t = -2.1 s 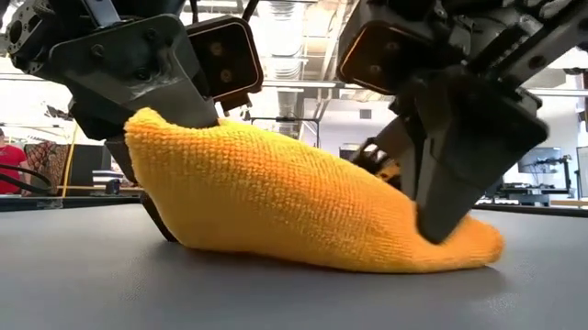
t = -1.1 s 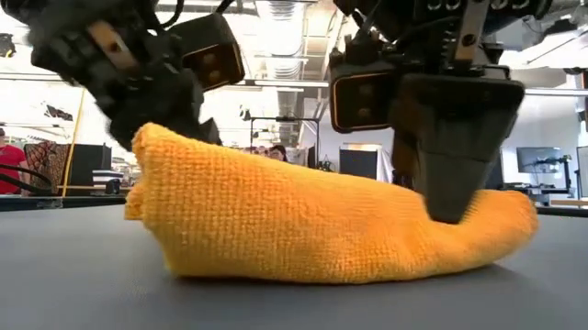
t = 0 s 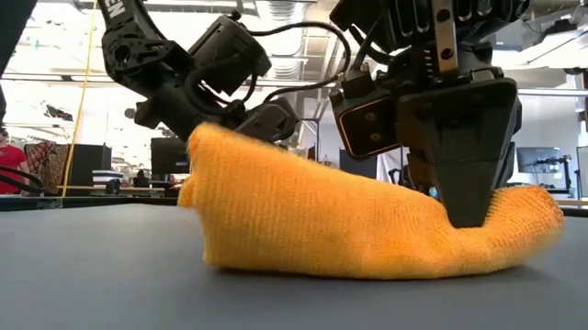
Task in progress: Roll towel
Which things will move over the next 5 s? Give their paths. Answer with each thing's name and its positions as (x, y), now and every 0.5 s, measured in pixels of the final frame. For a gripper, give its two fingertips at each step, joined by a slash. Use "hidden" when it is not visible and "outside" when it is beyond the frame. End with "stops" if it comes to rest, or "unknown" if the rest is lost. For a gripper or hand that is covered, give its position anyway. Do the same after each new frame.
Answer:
orange towel: (364, 215) (365, 220) (341, 218) (328, 211) (331, 212) (336, 216) (339, 219) (341, 224) (340, 221) (356, 222) (377, 211)
left gripper: (288, 188)/(279, 186) (287, 204)/(277, 202) (288, 144)/(280, 142) (244, 118)/(237, 117) (266, 106)/(266, 139) (314, 134)/(301, 149) (256, 164)/(248, 170) (261, 213)/(252, 214) (265, 221)/(257, 219) (274, 222)/(266, 219) (295, 191)/(286, 190)
right gripper: (468, 225)/(456, 214) (473, 228)/(460, 216) (430, 225)/(430, 214) (395, 224)/(406, 214) (401, 225)/(412, 215) (405, 225)/(414, 215) (406, 226)/(415, 216) (405, 226)/(415, 216) (402, 210)/(411, 202) (441, 169)/(420, 165) (453, 106)/(429, 89)

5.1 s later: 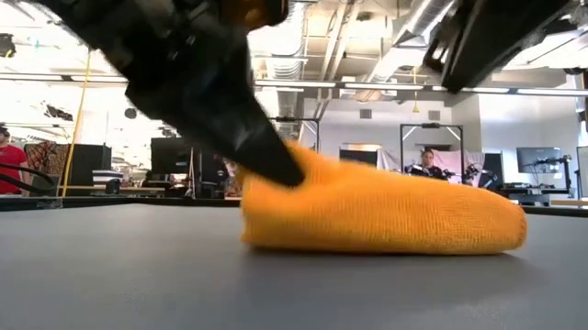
orange towel: (381, 207) (388, 217) (394, 227) (409, 230) (425, 232) (442, 233) (436, 234) (413, 231) (395, 229) (392, 229) (388, 230)
left gripper: (300, 182)/(290, 182) (311, 200)/(300, 199) (323, 219)/(309, 217) (305, 232)/(291, 227) (280, 243)/(268, 235) (255, 254)/(244, 244) (268, 112)/(258, 106) (256, 97)/(279, 80) (201, 138)/(264, 99) (226, 191)/(283, 135) (213, 224)/(271, 188)
right gripper: (452, 92)/(430, 70) (509, 164)/(448, 129) (566, 237)/(467, 188) (580, 253)/(495, 210) (584, 254)/(526, 222) (586, 256)/(556, 234) (579, 258)/(548, 237) (536, 248)/(508, 228) (505, 238)/(481, 222) (500, 238)/(478, 221) (491, 235)/(470, 220)

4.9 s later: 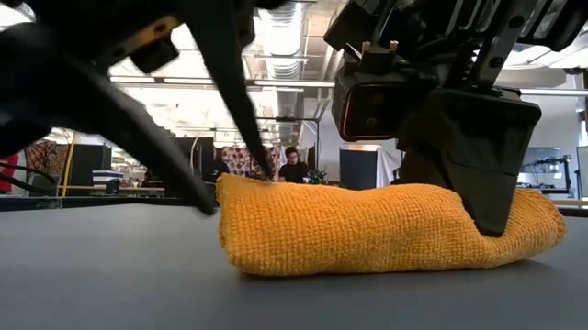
orange towel: (388, 228) (390, 235) (411, 236) (432, 237) (433, 236) (428, 225) (430, 221) (433, 225) (436, 229) (443, 225) (445, 225)
left gripper: (211, 213)/(271, 179) (219, 269)/(269, 227) (253, 271)/(290, 240) (286, 268)/(308, 244) (280, 245)/(286, 228) (287, 223)/(284, 220) (299, 216)/(293, 218) (297, 218)/(292, 221) (296, 220)/(290, 224) (304, 206)/(299, 213) (307, 202)/(302, 210)
right gripper: (492, 236)/(470, 220) (489, 235)/(469, 220) (510, 231)/(487, 217) (535, 228)/(508, 215) (541, 228)/(512, 215) (526, 205)/(501, 195) (536, 181)/(513, 171) (562, 164)/(541, 152) (586, 147)/(570, 132) (573, 178)/(534, 148) (567, 201)/(529, 172)

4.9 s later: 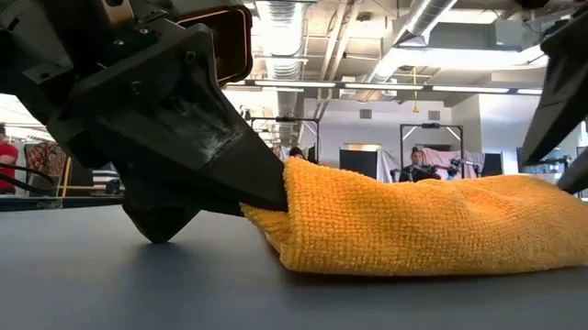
orange towel: (446, 225) (445, 227) (451, 231) (464, 238) (464, 238) (464, 235) (464, 236) (465, 237) (471, 233) (485, 215) (500, 197)
left gripper: (307, 203)/(301, 211) (309, 201)/(303, 209) (306, 202)/(301, 211) (310, 198)/(304, 207) (310, 198)/(304, 207) (308, 200)/(302, 209) (308, 200)/(303, 209) (310, 198)/(304, 207) (319, 190)/(314, 199) (345, 169)/(339, 179) (372, 149)/(365, 158)
right gripper: (560, 191)/(525, 163) (585, 231)/(541, 195) outside outside outside outside (586, 174)/(569, 148) outside (586, 234)/(586, 194) outside outside

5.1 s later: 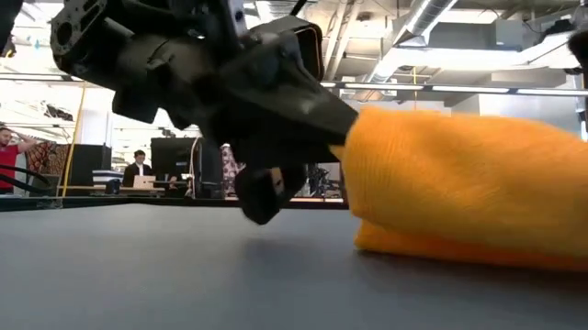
orange towel: (503, 192) (511, 190) (518, 188) (526, 186) (522, 182) (528, 182) (547, 197) (559, 238) stops
left gripper: (379, 143)/(372, 152) (394, 140)/(388, 153) (409, 137)/(403, 153) (424, 134)/(419, 154) (415, 134)/(411, 160) (413, 137)/(410, 163) (424, 167)/(412, 182) (404, 183)/(390, 196) (492, 91)/(479, 99) (562, 61)/(555, 76) (586, 101)/(586, 128)

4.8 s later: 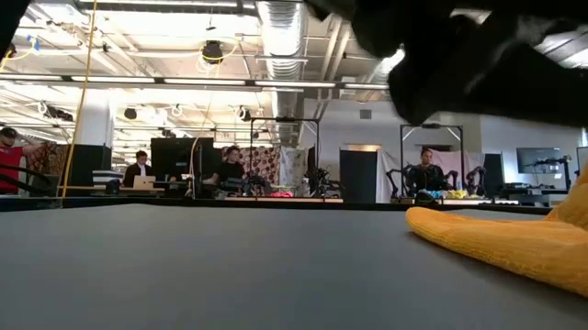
orange towel: (559, 238) (559, 246) (559, 249) (560, 253) (560, 255) (560, 257) (560, 261) (573, 251) (570, 233) (565, 231) (560, 273)
left gripper: (586, 101)/(586, 128) outside outside outside outside (586, 141)/(586, 202) (586, 115)/(586, 270) outside (586, 128)/(528, 197) (586, 147)/(531, 223) (584, 280)/(524, 301)

